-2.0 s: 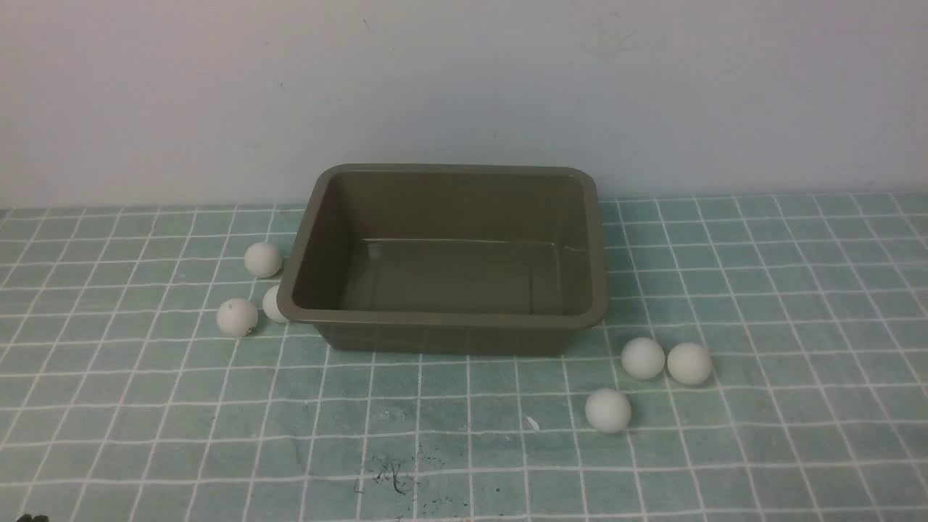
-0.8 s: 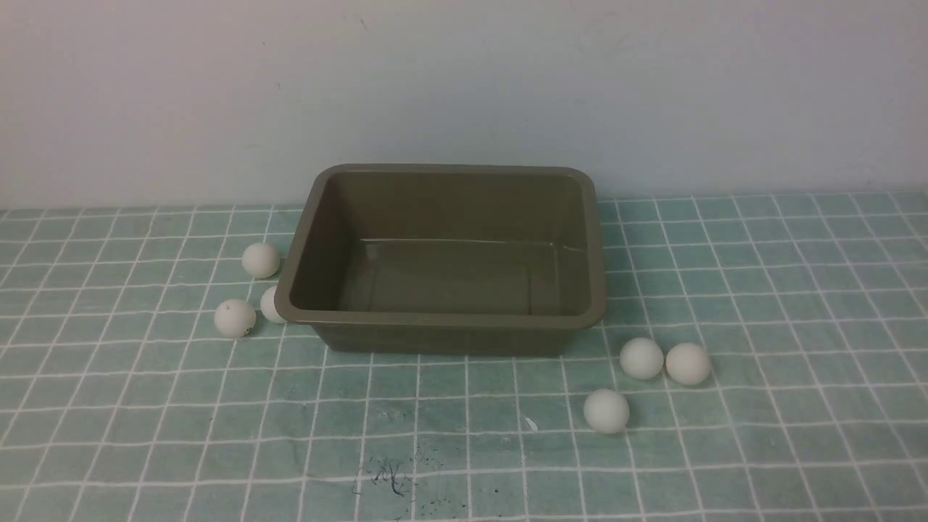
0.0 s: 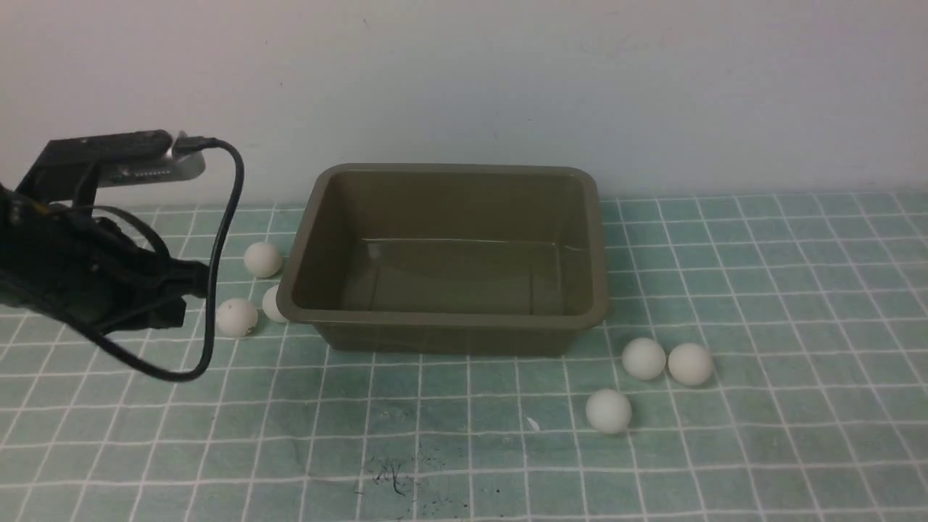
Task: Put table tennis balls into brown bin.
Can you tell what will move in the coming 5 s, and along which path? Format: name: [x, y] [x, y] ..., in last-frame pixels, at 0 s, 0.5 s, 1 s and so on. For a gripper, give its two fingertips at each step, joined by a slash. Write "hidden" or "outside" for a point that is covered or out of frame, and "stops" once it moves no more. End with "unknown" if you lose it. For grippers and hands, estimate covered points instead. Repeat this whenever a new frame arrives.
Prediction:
white table tennis ball: [238, 318] [238, 318] [230, 304] [235, 259] [378, 298] [396, 324] stops
white table tennis ball: [281, 303] [281, 303] [281, 303] [281, 303] [281, 303] [281, 303] [276, 302] [299, 294] [416, 283] [431, 276] [446, 268]
white table tennis ball: [262, 260] [262, 260] [262, 260] [262, 260] [262, 260] [262, 260] hidden hidden [262, 260] [252, 242] [241, 224]
white table tennis ball: [642, 358] [642, 358] [642, 358] [642, 358] [637, 356] [613, 346] [597, 342] stops
white table tennis ball: [689, 364] [689, 364] [689, 364] [689, 364] [693, 363] [679, 327] [563, 216] [549, 261] [548, 239] stops
robot's left gripper: [175, 313]/[175, 313] [200, 280]/[224, 281] [215, 312]/[256, 313] [224, 216]/[263, 220] [355, 239]/[406, 249] [185, 245]/[186, 245] [245, 296]/[292, 297] [239, 231]/[272, 232] [376, 251]/[419, 261] [183, 179]/[184, 179] [235, 238]/[279, 242]
robot's right gripper: outside outside outside [836, 352]/[839, 352] [690, 345]/[740, 335] [687, 329]/[723, 322] [537, 183]/[586, 178] [728, 276]/[750, 272] [597, 414]/[656, 402] [591, 315]/[628, 306] [539, 151]/[590, 139]

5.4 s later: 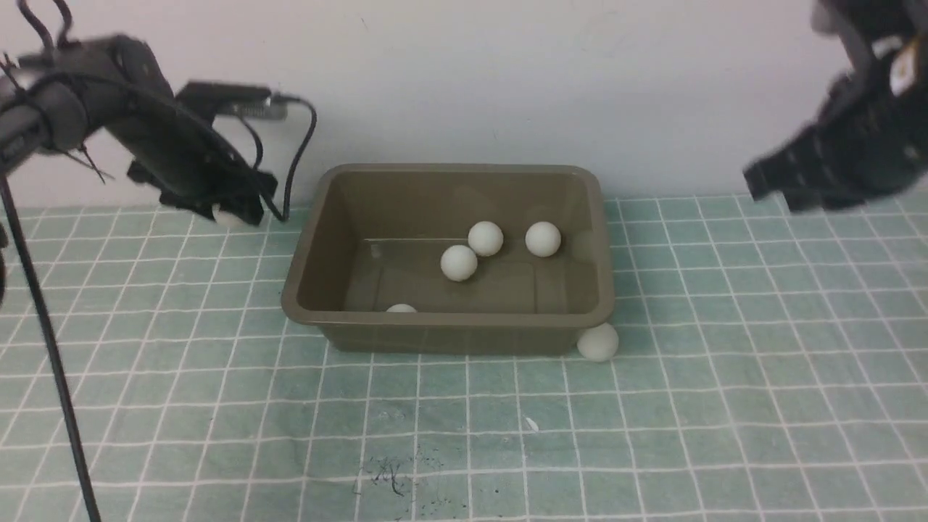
white table tennis ball: [458, 262] [436, 260] [415, 258] [431, 277] [442, 296] [439, 290] [432, 280] [429, 280] stops
white table tennis ball: [232, 210] [291, 241] [349, 271] [357, 273] [358, 287] stops
white table tennis ball: [597, 341] hidden hidden [606, 257] [494, 268] [468, 254] [457, 260] stops
white table tennis ball: [542, 239] [538, 235] [534, 231] [525, 223] stops
white table tennis ball: [486, 239] [491, 237] [496, 235] [470, 233] stops
robot's left gripper: [227, 213]/[258, 218] [336, 232]/[372, 241] [292, 153]/[297, 154] [159, 27]/[159, 27] [62, 235]/[62, 235] [18, 349]/[18, 349] [13, 397]/[13, 397] outside outside outside outside
robot's right gripper: [793, 202]/[794, 202] [646, 352]/[693, 346] [576, 352]/[623, 338] [579, 257]/[613, 251] [532, 82]/[588, 74] outside outside outside outside outside outside

